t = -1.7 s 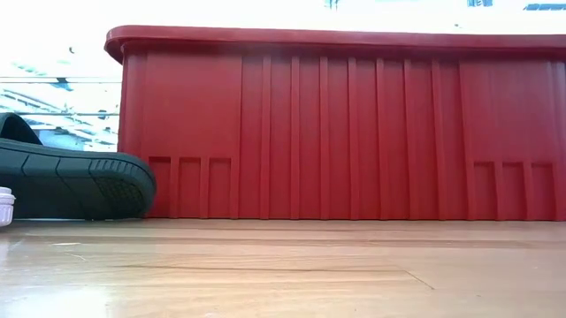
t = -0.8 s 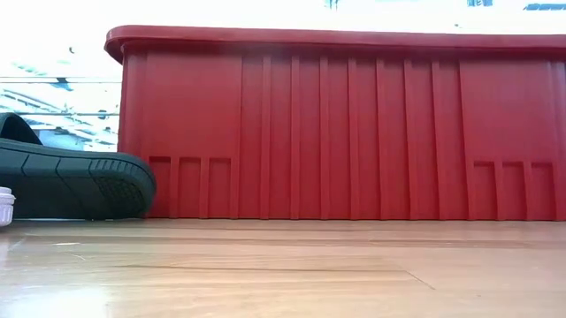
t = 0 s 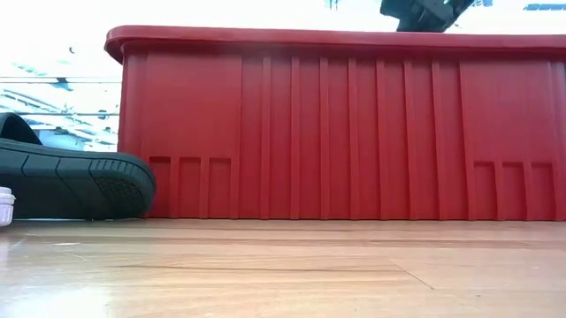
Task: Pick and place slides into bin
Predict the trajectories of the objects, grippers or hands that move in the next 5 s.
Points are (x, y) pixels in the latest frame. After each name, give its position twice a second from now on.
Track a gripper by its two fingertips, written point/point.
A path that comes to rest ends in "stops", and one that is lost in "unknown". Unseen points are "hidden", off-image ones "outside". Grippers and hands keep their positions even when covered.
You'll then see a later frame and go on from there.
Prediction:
left gripper: outside outside (232, 11)/(238, 5) (238, 26)/(245, 18) (239, 27)/(246, 20) (241, 27)/(247, 19) (241, 27)/(247, 19) (241, 27)/(247, 19) (245, 34)/(252, 26) (264, 64)/(278, 55) (277, 90)/(297, 79)
right gripper: (389, 75)/(416, 81) (399, 75)/(426, 80) (410, 79)/(439, 83) (422, 92)/(453, 94) (409, 87)/(440, 89) (392, 93)/(422, 94) (372, 123)/(401, 123) (360, 122)/(387, 123) (366, 99)/(388, 102) (364, 103)/(385, 106) (364, 106)/(384, 108)

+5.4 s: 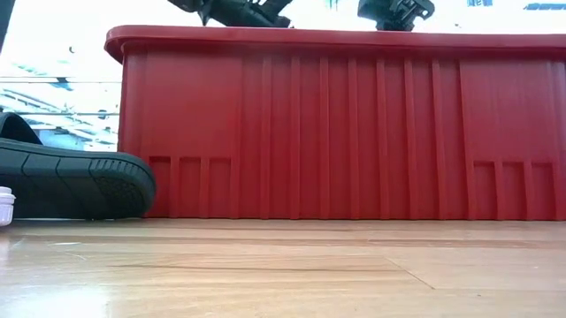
red plastic bin: (343, 125) (343, 125) (343, 125) (343, 125) (343, 125) (343, 125) (343, 125) (343, 125) (343, 125) (345, 126) (355, 126)
left gripper: (290, 97)/(310, 87) (301, 97)/(320, 87) (302, 97)/(322, 87) (302, 97)/(322, 87) (302, 97)/(322, 87) (299, 98)/(318, 88) (288, 96)/(308, 86) (256, 81)/(276, 72) (232, 95)/(255, 90) (213, 107)/(240, 105) (217, 105)/(243, 102)
right gripper: (376, 87)/(391, 88) (369, 81)/(383, 84) (363, 75)/(377, 78) (361, 72)/(375, 75) (361, 72)/(375, 75) (363, 76)/(378, 78) (364, 73)/(377, 76) (356, 49)/(368, 53) (356, 47)/(366, 50) stops

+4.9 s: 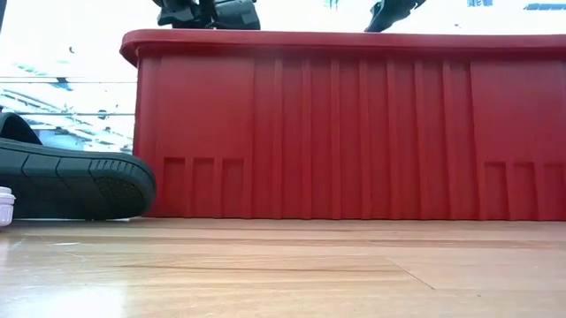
left gripper: (217, 113)/(243, 110) (226, 101)/(251, 97) (244, 123)/(268, 119) (254, 131)/(276, 126) (256, 125)/(278, 120) (267, 115)/(287, 110) (295, 104)/(313, 96) (313, 94)/(330, 85) (320, 89)/(336, 80) (320, 88)/(336, 79) (315, 92)/(331, 83)
right gripper: (356, 42)/(365, 46) (356, 40)/(364, 43) (356, 35)/(363, 38) (356, 35)/(363, 38) (355, 38)/(363, 41) (353, 52)/(367, 56) (352, 63)/(371, 67) (345, 60)/(363, 65) (344, 66)/(363, 72) (345, 69)/(364, 75) (359, 79)/(381, 84)

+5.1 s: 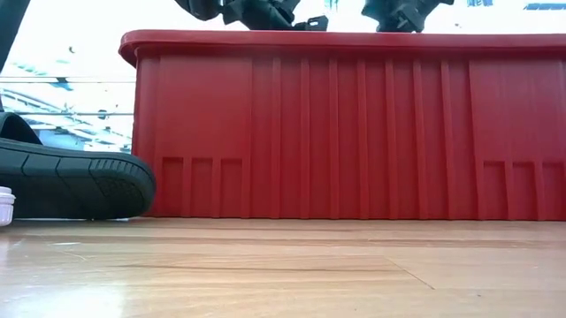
left gripper: (314, 93)/(330, 84) (309, 83)/(324, 74) (305, 75)/(320, 66) stops
right gripper: (363, 81)/(385, 87) (383, 75)/(406, 80) (398, 75)/(421, 79) (390, 95)/(414, 98) (381, 116)/(407, 117) (377, 126)/(403, 126) (378, 121)/(405, 121) (380, 116)/(406, 116) (370, 129)/(396, 129) (358, 140)/(383, 140) (354, 143)/(377, 143)

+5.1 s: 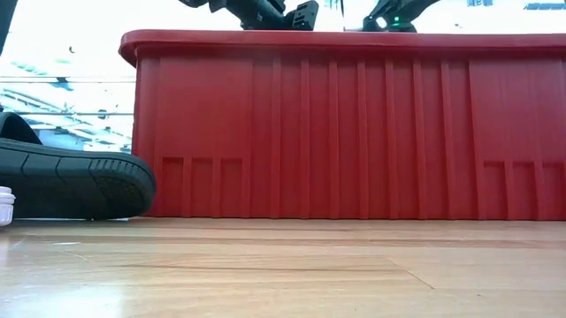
left gripper: (305, 77)/(320, 68) (305, 77)/(320, 68) (305, 77)/(320, 68) (305, 78)/(320, 69) (303, 82)/(318, 73) (302, 84)/(317, 75) (302, 83)/(317, 75) (302, 83)/(317, 74) (302, 83)/(317, 74) (302, 83)/(317, 74) (282, 71)/(302, 62)
right gripper: (354, 143)/(377, 143) (354, 143)/(374, 143) (352, 141)/(371, 141) (349, 138)/(367, 138) (343, 146)/(361, 148) (348, 148)/(366, 150) (353, 144)/(371, 146) (356, 141)/(373, 143) (356, 141)/(373, 143) (364, 128)/(382, 131) (381, 106)/(399, 109)

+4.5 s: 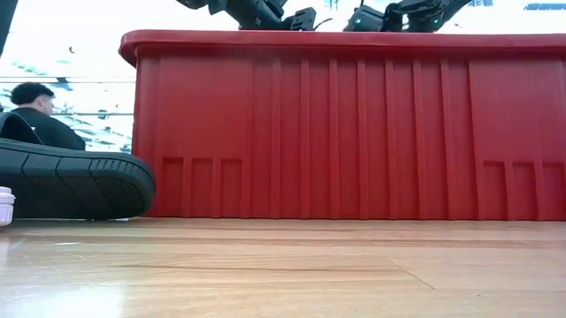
black slide sandal: (65, 177) (65, 177) (65, 177) (65, 177) (65, 177) (65, 177) (65, 177) (65, 178) (65, 178) (68, 181) (72, 186)
left gripper: (302, 83)/(317, 74) (282, 71)/(302, 62) (226, 53)/(255, 46) (166, 35)/(187, 32) outside outside outside outside outside outside outside
right gripper: (364, 128)/(382, 131) (381, 106)/(399, 109) (385, 80)/(401, 84) (376, 49)/(387, 53) (374, 40)/(384, 44) (374, 38)/(384, 42) (374, 38)/(384, 42) (375, 37)/(385, 41) (377, 32)/(384, 35) stops

